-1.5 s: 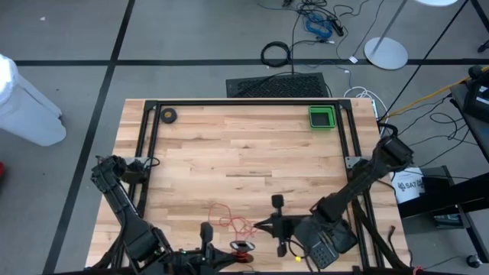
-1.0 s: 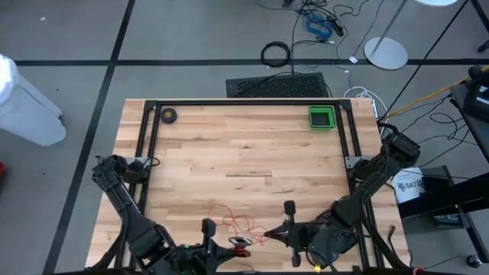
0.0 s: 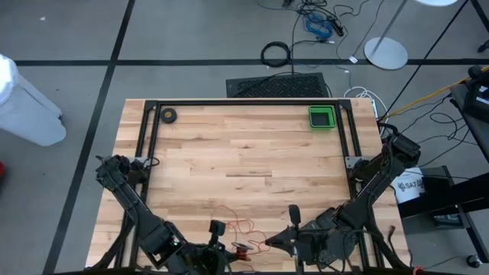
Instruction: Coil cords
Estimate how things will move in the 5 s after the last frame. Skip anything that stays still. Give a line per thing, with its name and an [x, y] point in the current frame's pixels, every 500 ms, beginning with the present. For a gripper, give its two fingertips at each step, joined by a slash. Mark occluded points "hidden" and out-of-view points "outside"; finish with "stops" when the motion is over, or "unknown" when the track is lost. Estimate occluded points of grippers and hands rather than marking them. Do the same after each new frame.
spool of red wire: [242, 251] [248, 253] [254, 255] [260, 259] [264, 265] [268, 268] [268, 270] [258, 266] [250, 250] [250, 244] [252, 241]
loose red wire: [240, 230] [238, 229] [235, 227] [234, 227] [232, 227] [233, 228] [235, 230] [234, 231] [231, 228] stops
robot's left gripper: [238, 256]/[238, 257] [242, 257]/[242, 258] [253, 262]/[253, 263] [258, 269]/[258, 269] [261, 273]/[260, 273] outside outside [254, 273]/[253, 273] [245, 257]/[244, 258] [249, 244]/[249, 245] [251, 244]/[251, 245]
robot's right gripper: [265, 242]/[265, 242] [264, 241]/[264, 241] [259, 244]/[259, 244] [253, 244]/[253, 244] [254, 248]/[254, 248] [252, 252]/[252, 251] [252, 250]/[252, 249] [259, 253]/[258, 249] [263, 240]/[263, 232] [268, 244]/[269, 235] [260, 236]/[260, 227]

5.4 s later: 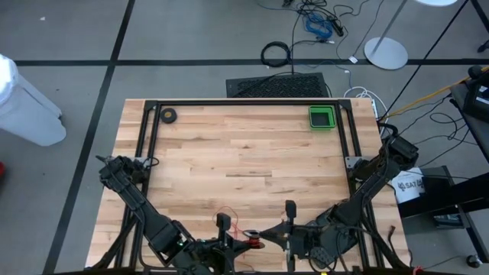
spool of red wire: [253, 239] [257, 233] [268, 220] [270, 218] [275, 222] [280, 225] [298, 223] [317, 226] [322, 219] [317, 212] [299, 218]
loose red wire: [230, 225] [231, 227] [238, 225] [240, 225] [240, 225] [241, 226] [250, 225] [256, 225] [258, 224] [258, 222] [252, 224]
robot's left gripper: [251, 245]/[251, 245] [246, 234]/[248, 246] [243, 223]/[247, 235] [252, 217]/[255, 228] [250, 215]/[253, 226] [258, 216]/[260, 226] [253, 217]/[254, 218] [239, 217]/[239, 217] [231, 223]/[232, 227] [232, 238]/[232, 246] [242, 233]/[245, 241]
robot's right gripper: [259, 234]/[259, 234] [264, 229]/[264, 229] [276, 215]/[276, 215] [277, 213]/[277, 213] [287, 219]/[287, 219] [288, 220]/[288, 220] [308, 217]/[308, 217] [328, 218]/[328, 218] [331, 218]/[331, 218] [327, 210]/[327, 210] [312, 228]/[312, 228]

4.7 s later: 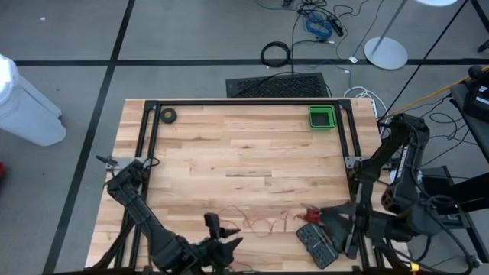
spool of red wire: [312, 214] [291, 222] [274, 228] [271, 232] [271, 237] [271, 236] [271, 233] [265, 229] [247, 234] [242, 233] [237, 232]
loose red wire: [256, 222] [249, 224] [243, 226] [241, 223] [241, 223] [241, 223] [241, 223] [239, 222] [235, 224] [235, 227] [235, 230]
robot's left gripper: [240, 231]/[241, 239] [249, 246]/[251, 255] [258, 245]/[260, 254] [261, 238]/[263, 247] [266, 240]/[267, 249] [266, 239]/[268, 247] [268, 238]/[268, 238] [264, 236]/[265, 236] [242, 244]/[242, 244] [233, 242]/[234, 242] [233, 242]/[233, 243]
robot's right gripper: [321, 211]/[321, 211] [301, 225]/[301, 225] [279, 224]/[279, 224] [277, 227]/[277, 227] [277, 231]/[277, 231] [277, 231]/[277, 231] [276, 227]/[276, 227] [284, 222]/[285, 213] [268, 238]/[265, 228] [241, 236]/[239, 227] [232, 239]/[229, 229]

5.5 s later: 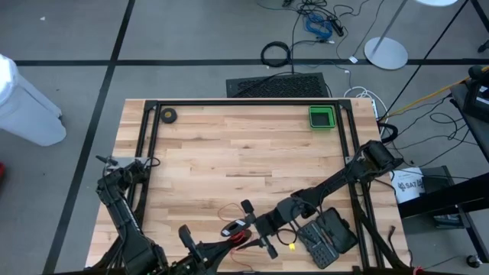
spool of red wire: [236, 232] [236, 232] [236, 232] [236, 232] [234, 235] [232, 246] [238, 264] [243, 264] [249, 267] [252, 271] [251, 273]
loose red wire: [235, 231] [235, 231] [234, 231] [234, 231] [234, 229] [237, 227] [246, 228] [247, 231] [243, 231] [240, 232] [239, 233]
robot's left gripper: [233, 242]/[233, 243] [233, 242]/[233, 243] [233, 242]/[233, 242] [233, 242]/[233, 242] [232, 243]/[233, 243] [227, 252]/[227, 253] [231, 271]/[231, 271] [238, 266]/[238, 267] [246, 270]/[246, 271] outside outside
robot's right gripper: [236, 248]/[232, 240] [235, 247]/[232, 240] [229, 248]/[226, 243] [228, 248]/[226, 243] [227, 243]/[227, 243] [250, 230]/[250, 230] [272, 233]/[272, 233] [273, 243]/[273, 243] [260, 254]/[260, 254] [249, 259]/[249, 259] [249, 265]/[249, 265]

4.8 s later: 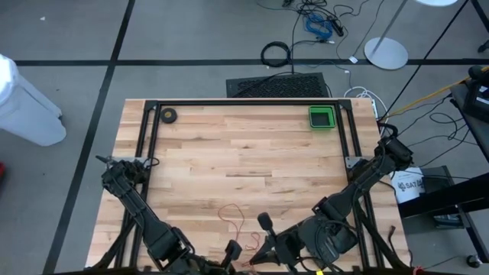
spool of red wire: [251, 273] hidden hidden hidden hidden [234, 273] [230, 265] [228, 257] [228, 257] [228, 257] [232, 257]
robot's left gripper: outside outside outside outside outside outside outside [222, 267]/[222, 268] [222, 267]/[222, 267] [222, 267]/[222, 267] outside
robot's right gripper: [250, 263]/[250, 263] [246, 263]/[246, 263] [250, 267]/[250, 267] [256, 272]/[256, 272] [270, 273]/[270, 273] [273, 268]/[273, 268] [255, 258]/[254, 255] [240, 259]/[236, 251] [236, 262]/[233, 253] [237, 263]/[236, 260] [246, 257]/[246, 257]

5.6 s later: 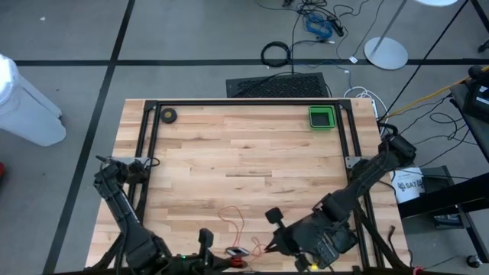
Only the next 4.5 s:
spool of red wire: [237, 257] [235, 263] [238, 264] [245, 270] hidden hidden hidden hidden hidden [242, 267]
robot's left gripper: [231, 264]/[231, 265] [230, 268]/[229, 269] [233, 268]/[233, 268] outside outside outside outside outside outside [240, 273]/[240, 273]
robot's right gripper: [266, 252]/[266, 252] [270, 253]/[270, 253] [267, 259]/[267, 259] [254, 259]/[254, 259] [250, 263]/[250, 263] [246, 262]/[246, 262] [248, 267]/[248, 267] [251, 265]/[251, 265] [259, 264]/[259, 264] [266, 262]/[266, 262]

